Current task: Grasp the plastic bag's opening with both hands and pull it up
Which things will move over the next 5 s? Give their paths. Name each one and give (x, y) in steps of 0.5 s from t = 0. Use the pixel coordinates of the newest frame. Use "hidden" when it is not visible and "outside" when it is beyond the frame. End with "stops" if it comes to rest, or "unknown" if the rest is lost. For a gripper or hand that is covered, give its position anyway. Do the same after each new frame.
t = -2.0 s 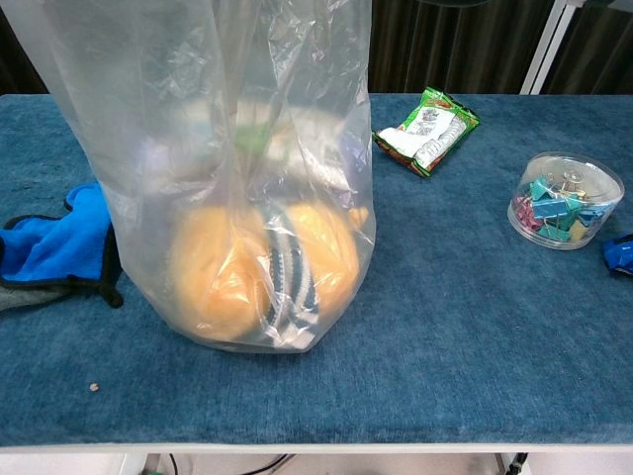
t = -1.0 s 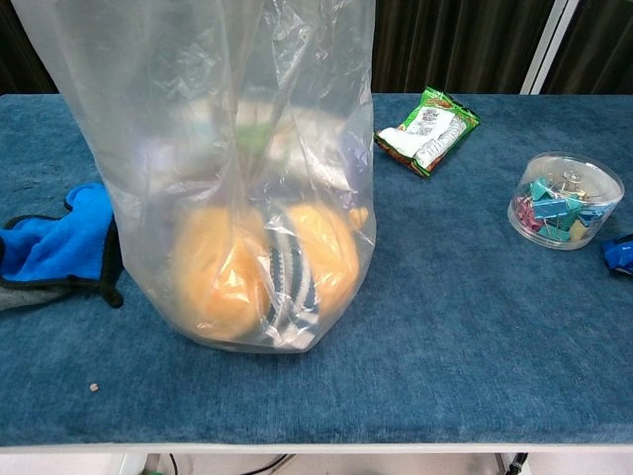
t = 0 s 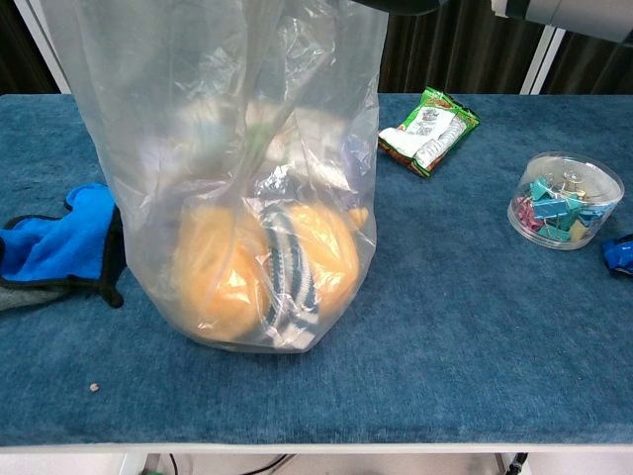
clear plastic bag: (232, 160) (232, 161) (233, 162) (234, 162) (239, 163) (239, 163) (240, 163) (240, 163) (239, 163) (239, 162) (252, 159)

